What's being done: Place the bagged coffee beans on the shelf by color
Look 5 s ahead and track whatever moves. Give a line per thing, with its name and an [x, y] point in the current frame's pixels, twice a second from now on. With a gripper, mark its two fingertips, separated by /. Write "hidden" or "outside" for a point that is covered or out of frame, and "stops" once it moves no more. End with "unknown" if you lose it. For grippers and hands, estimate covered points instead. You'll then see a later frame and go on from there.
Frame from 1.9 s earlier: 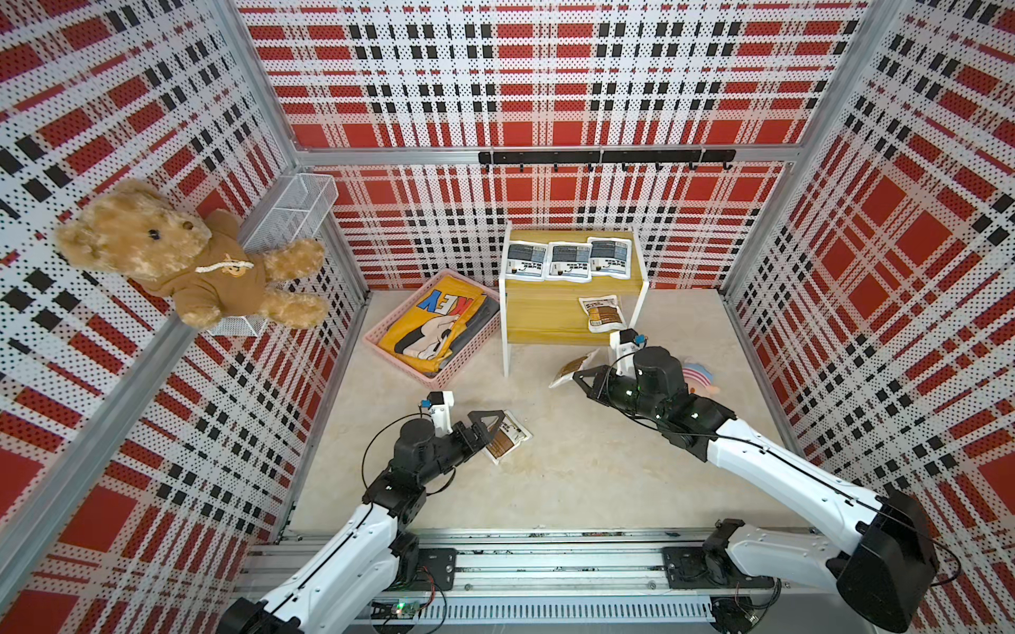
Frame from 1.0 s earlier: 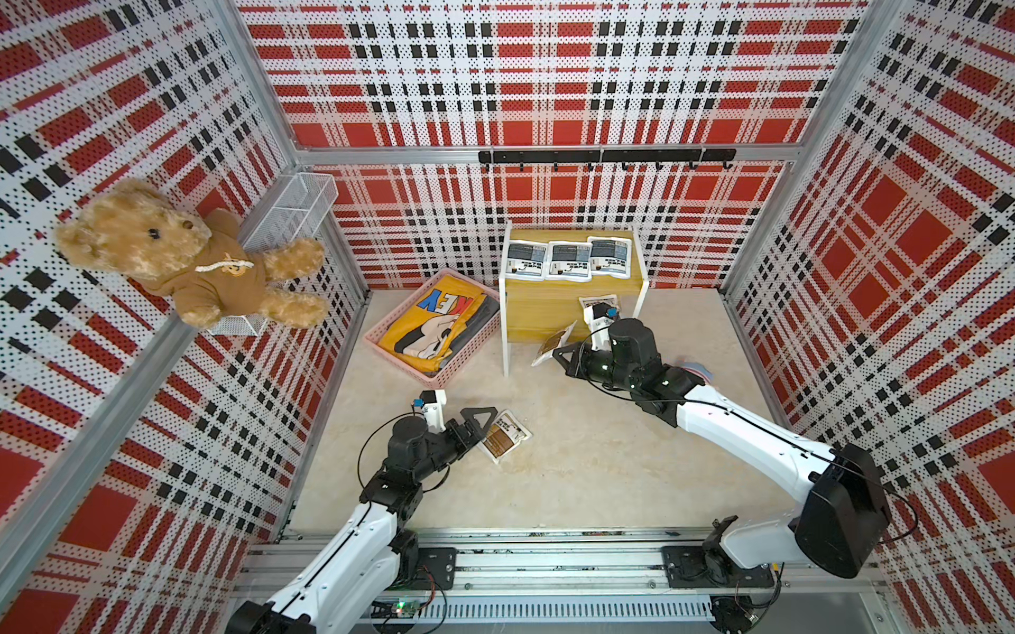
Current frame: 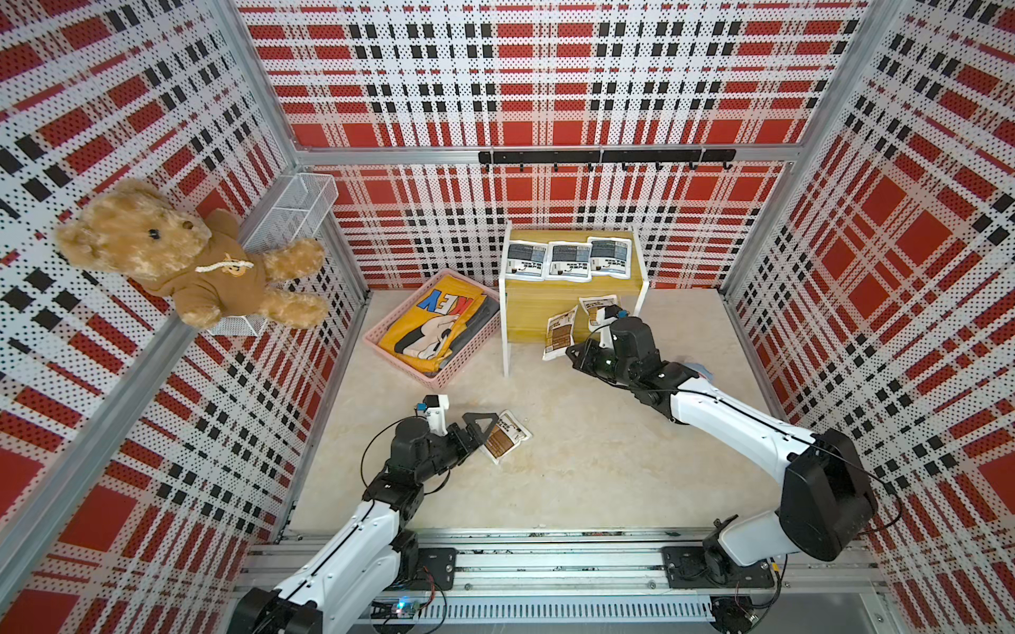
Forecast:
robot's right gripper: [567, 351]/[569, 351] [570, 349]/[572, 350] [567, 329]/[568, 330] [562, 328]/[564, 330] [564, 327]/[573, 334] [570, 330]/[582, 339] [564, 350]/[565, 350] [555, 338]/[557, 338] [562, 337]/[564, 338] [574, 334]/[575, 334] [562, 341]/[569, 344]

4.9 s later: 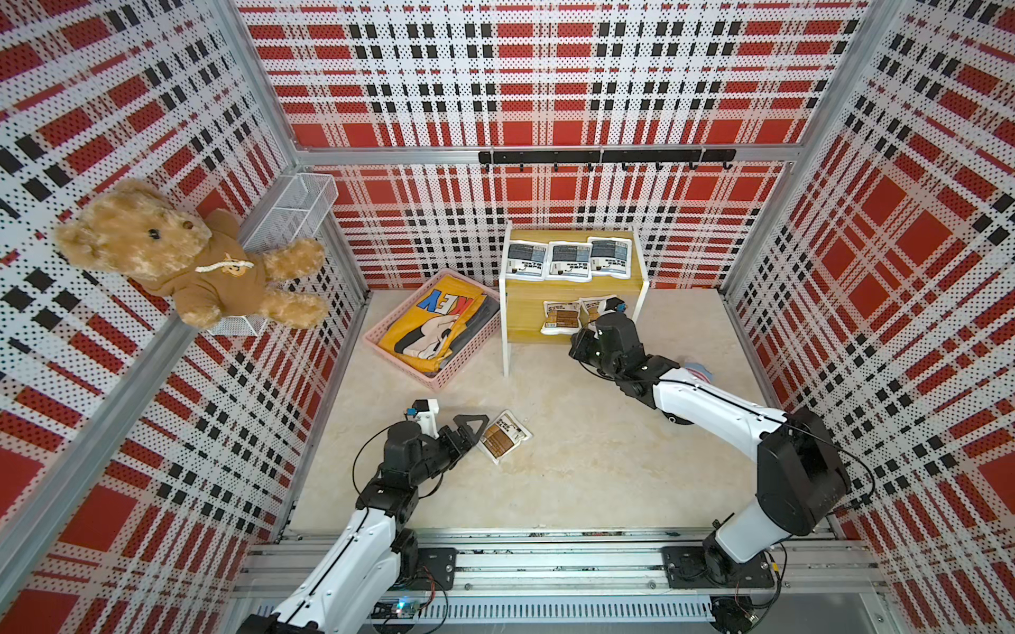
robot's left gripper: [469, 438]/[487, 418] [458, 440]/[479, 415] [454, 431]/[482, 409] [453, 433]/[483, 414] [456, 435]/[485, 416] [464, 433]/[492, 416] [476, 438]/[505, 423] [476, 440]/[504, 424] [489, 443]/[515, 430] [496, 452]/[522, 438] [494, 464]/[509, 452]
robot's right gripper: [571, 337]/[574, 339] [538, 398]/[554, 401] [526, 451]/[543, 459] [514, 451]/[530, 464] [503, 450]/[517, 461] [503, 451]/[512, 459] [509, 447]/[513, 450] [517, 442]/[519, 443] [536, 433]/[538, 434] [547, 433]/[556, 437] [547, 439]/[556, 442]

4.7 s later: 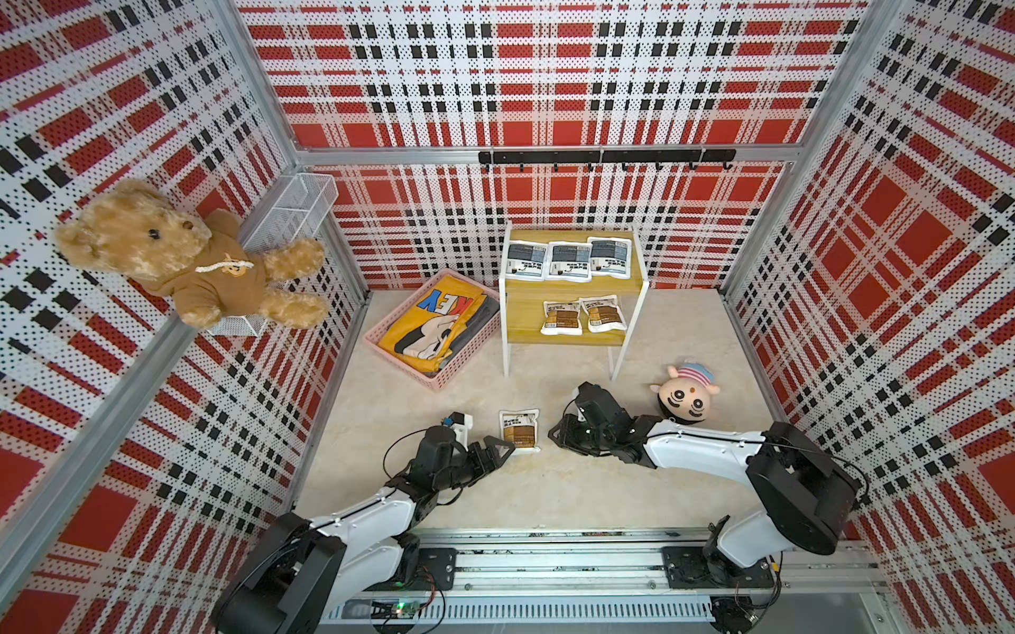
brown coffee bean bag: [520, 431] [520, 431] [520, 431] [521, 431] [526, 427] [528, 404] [535, 368] [536, 341] [527, 331] stops
robot's left gripper: [493, 462]/[514, 448] [496, 463]/[508, 453] [499, 459]/[508, 451] [504, 454]/[509, 450] [509, 449]/[511, 448] [518, 421]/[519, 420] [533, 381]/[534, 380] [529, 355]/[530, 354] [523, 346]/[525, 345] stops
robot's right gripper: [548, 435]/[558, 439] [547, 440]/[556, 443] [547, 440]/[557, 443] [548, 439]/[557, 442] [549, 439]/[557, 442] [579, 423]/[594, 430] [575, 422]/[590, 428] [564, 398]/[578, 403] [561, 397]/[575, 403] [557, 391]/[571, 396] [545, 368]/[555, 374]

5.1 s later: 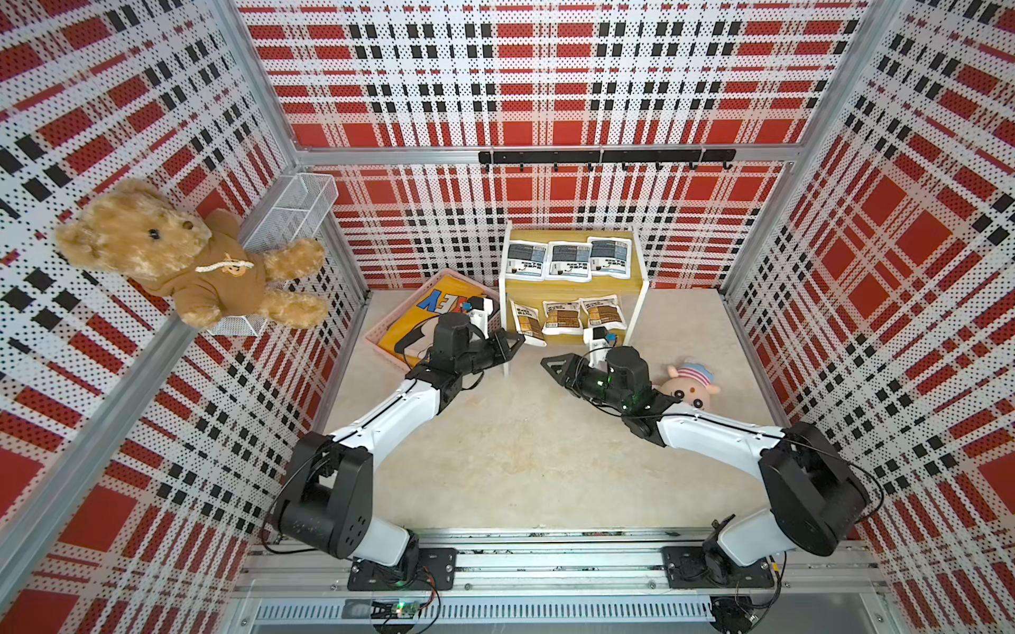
robot's left gripper: [522, 339]/[523, 338] [520, 339]/[522, 338] [522, 336]/[523, 335] [518, 335]/[520, 334] [508, 341]/[519, 336] [470, 344]/[481, 336] [470, 337]/[479, 329] [479, 328]/[485, 322] [479, 328]/[485, 322] [491, 321]/[494, 319] [504, 312]/[505, 311]
robot's right gripper: [543, 361]/[551, 369] [533, 353]/[537, 361] [526, 347]/[528, 351] [522, 341]/[523, 344] [519, 338]/[520, 340] [515, 340]/[517, 344] [510, 349]/[514, 355] [505, 334]/[509, 338] [504, 341]/[510, 347] [534, 378]/[543, 384] [572, 395]/[581, 400]

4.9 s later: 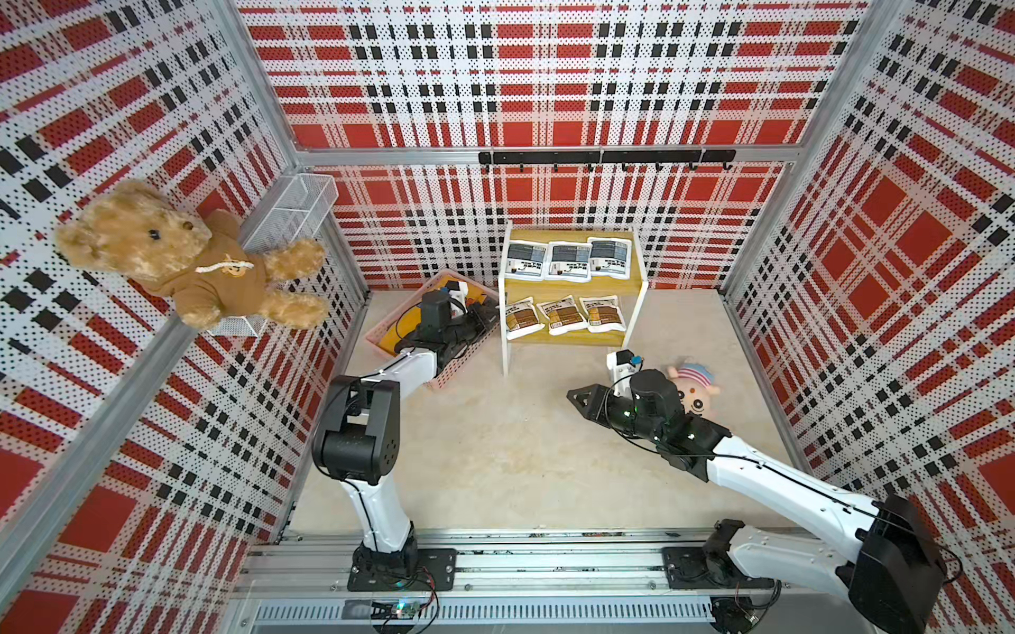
robot's left gripper: [502, 313]/[503, 312] [506, 307]/[507, 306] [500, 310]/[503, 306] [468, 318]/[474, 313] [435, 350]/[455, 341] [397, 371]/[434, 356] [392, 372]/[429, 356] [388, 370]/[426, 355] stops
robot's right gripper: [569, 393]/[578, 397] [575, 395]/[585, 400] [581, 390]/[590, 395] [632, 377]/[644, 384] [690, 348]/[712, 358] [682, 347]/[717, 355] [654, 349]/[683, 357] [634, 367]/[659, 375] [662, 366]/[695, 374] [643, 343]/[675, 343] [639, 386]/[666, 394]

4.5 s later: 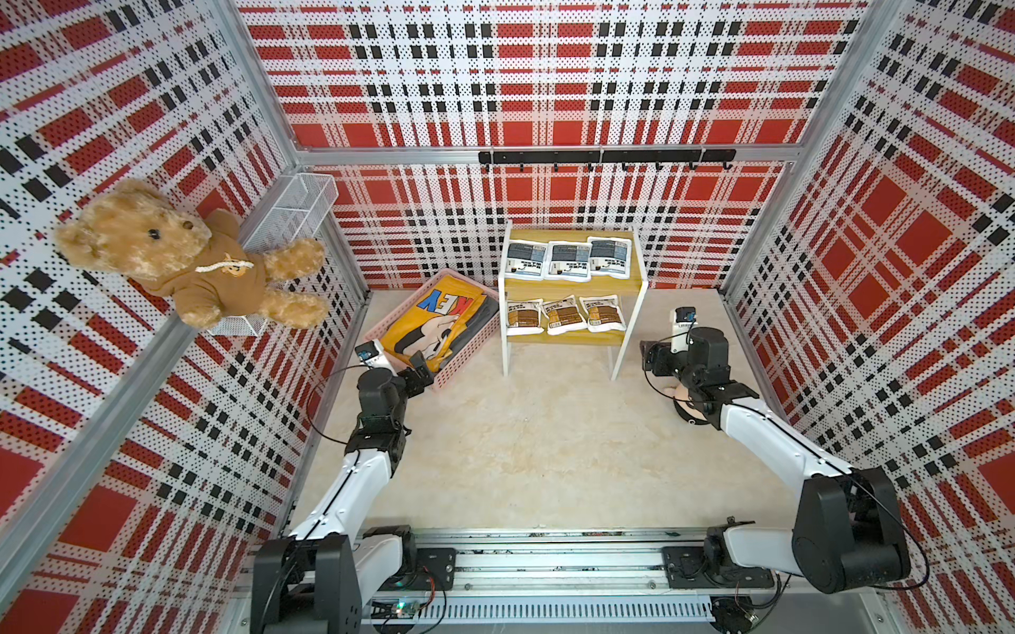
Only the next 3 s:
robot's left gripper: [381, 370]/[420, 354] [382, 372]/[420, 355] [391, 368]/[428, 354] [395, 361]/[434, 353] [398, 374]/[439, 371] [390, 374]/[431, 367] [390, 374]/[431, 367]
robot's right gripper: [643, 343]/[675, 343] [639, 386]/[666, 394] [659, 368]/[692, 370] stops

